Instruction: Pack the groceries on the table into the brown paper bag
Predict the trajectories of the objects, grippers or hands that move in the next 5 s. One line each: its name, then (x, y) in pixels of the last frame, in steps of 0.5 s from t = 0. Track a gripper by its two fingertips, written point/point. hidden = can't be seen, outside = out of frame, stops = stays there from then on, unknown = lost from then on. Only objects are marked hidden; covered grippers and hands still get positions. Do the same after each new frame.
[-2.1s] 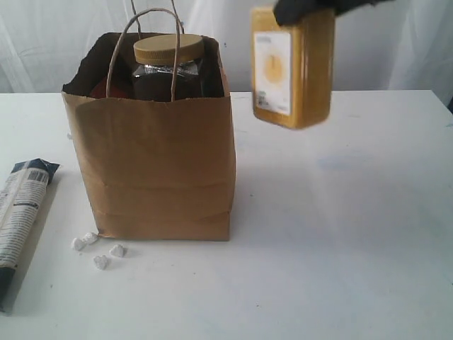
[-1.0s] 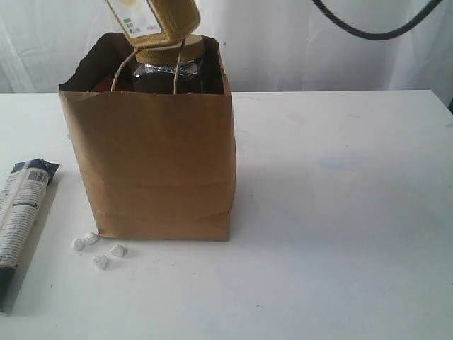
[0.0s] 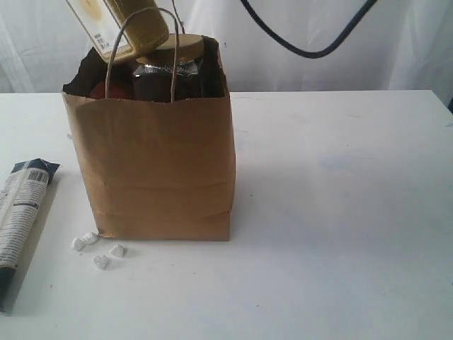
yellow bottle with white label: (111, 7) (102, 31) (110, 57) (124, 83) (131, 96) hidden hidden hidden hidden hidden hidden
brown paper bag: (151, 140) (149, 140) (148, 140) (147, 140) (146, 140) (143, 140) (157, 140) (161, 140) stops
robot's right gripper: outside outside (71, 12)/outside (96, 58)/(126, 32) (105, 85)/(132, 59) (102, 80)/(136, 47) (104, 95)/(137, 61) (93, 19)/outside outside outside (410, 169)/(410, 169)

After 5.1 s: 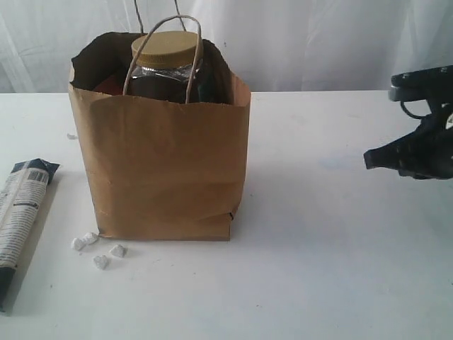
robot's left gripper: outside outside outside outside outside (36, 191)/(38, 193) (51, 197)/(75, 204) (62, 207)/(83, 220) (57, 180)/(78, 194) (67, 195)/(72, 199) (52, 172)/(56, 173)
robot's right gripper: (404, 168)/(404, 168) outside outside outside stops

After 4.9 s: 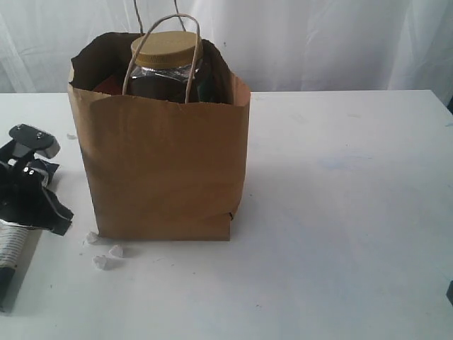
small white lump: hidden (31, 75) (93, 15) hidden hidden hidden hidden hidden hidden hidden hidden
robot's left gripper: (60, 183)/(63, 184) (3, 1)/(6, 2) outside outside (36, 148)/(38, 150) (67, 195)/(77, 231) (70, 192)/(88, 220) (76, 211)/(90, 232) (65, 204)/(74, 212) (34, 121)/(47, 125) outside

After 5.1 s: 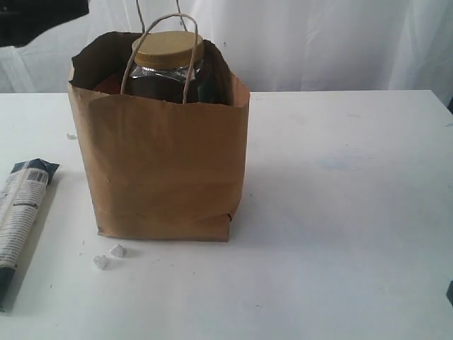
robot's left gripper: outside (87, 27)/(102, 33) (82, 32)/(107, 33) outside outside outside (42, 178)/(44, 179) (77, 206)/(79, 208) (105, 218)/(106, 220) (101, 218)/(120, 237) (124, 209)/(143, 220)

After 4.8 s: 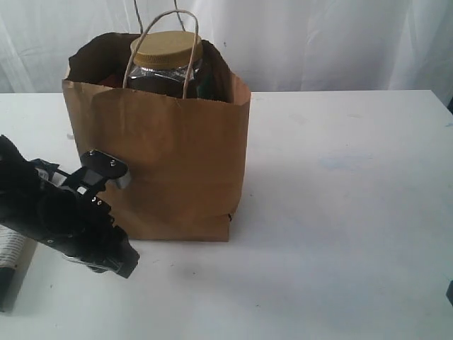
robot's left gripper: (125, 207)/(145, 218) (129, 218)/(136, 222) (87, 194)/(90, 195) (137, 214)/(140, 215) (118, 206)/(148, 222) (126, 199)/(153, 213) (134, 214)/(137, 215) (123, 203)/(126, 204) (121, 189)/(146, 200) (138, 194)/(164, 203) (142, 200)/(151, 202)

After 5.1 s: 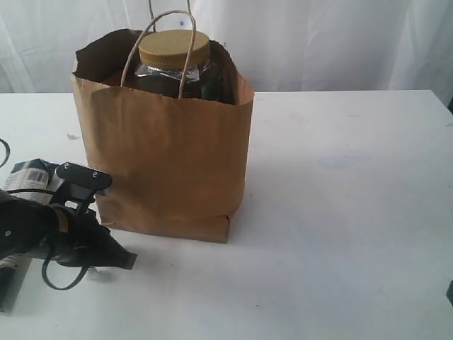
robot's left gripper: (134, 205)/(142, 208) (96, 166)/(105, 168) outside outside outside (50, 183)/(53, 184) (54, 158)/(90, 173) (68, 183)/(86, 192) (99, 204)/(126, 226) (105, 212)/(130, 234) (110, 225)/(116, 231)

